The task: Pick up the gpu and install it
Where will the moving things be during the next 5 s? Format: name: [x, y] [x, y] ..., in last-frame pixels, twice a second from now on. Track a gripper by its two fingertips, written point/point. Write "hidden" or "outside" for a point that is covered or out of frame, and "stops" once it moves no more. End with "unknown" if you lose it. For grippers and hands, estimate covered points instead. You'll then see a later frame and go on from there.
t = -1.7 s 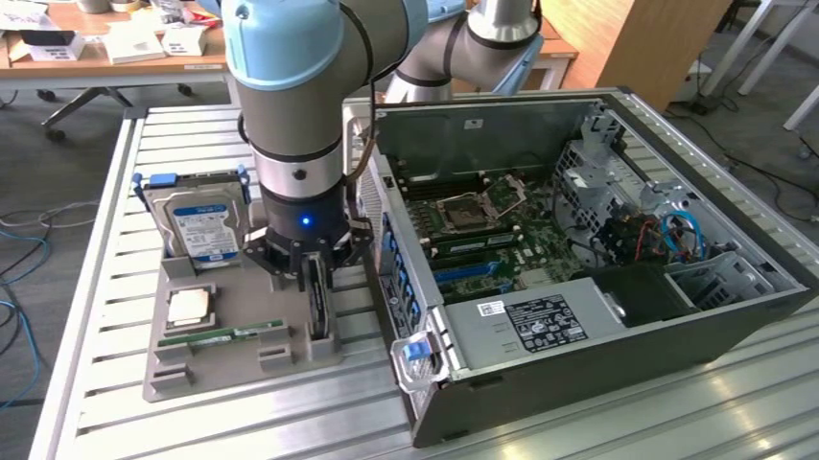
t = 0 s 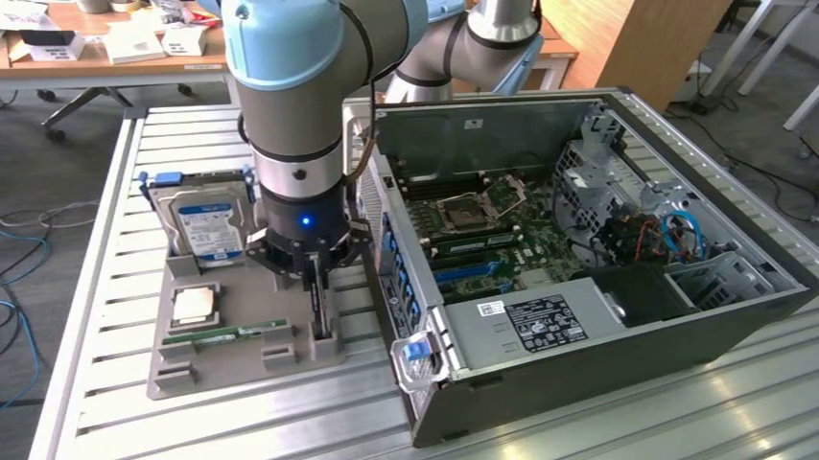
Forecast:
black graphics card: [317, 289] [317, 288] [317, 288] [317, 285] [315, 277] [313, 266] [312, 254] [311, 239] [310, 225] [309, 208] [308, 193]
gripper: [325, 280]/[311, 282] [325, 280]/[311, 282] [325, 280]/[311, 282] [324, 276]/[310, 278] [324, 269]/[310, 270] [323, 258]/[308, 260] [322, 246]/[307, 248] [321, 233]/[305, 234] [320, 218]/[303, 220] [319, 203]/[301, 204] [317, 187]/[300, 188]

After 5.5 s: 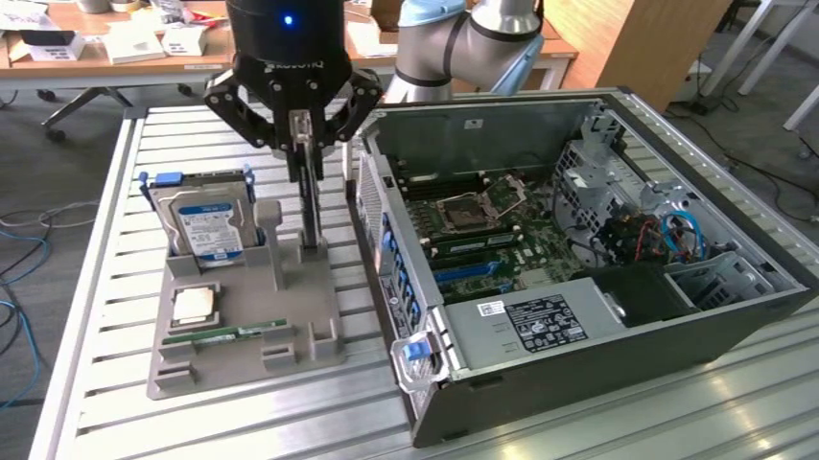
black graphics card: [307, 180] [306, 172] [306, 166] [306, 164] [315, 161] [331, 159] [353, 157] [377, 155] [401, 153] [422, 150] [446, 149]
gripper: [316, 174]/[298, 175] [316, 164]/[297, 166] [315, 157]/[296, 159] [315, 157]/[296, 158] [321, 156]/[302, 157] [337, 154]/[318, 156] [356, 152]/[338, 154] [379, 150]/[361, 151] [402, 148]/[384, 149] [424, 146]/[408, 147] [446, 143]/[430, 144]

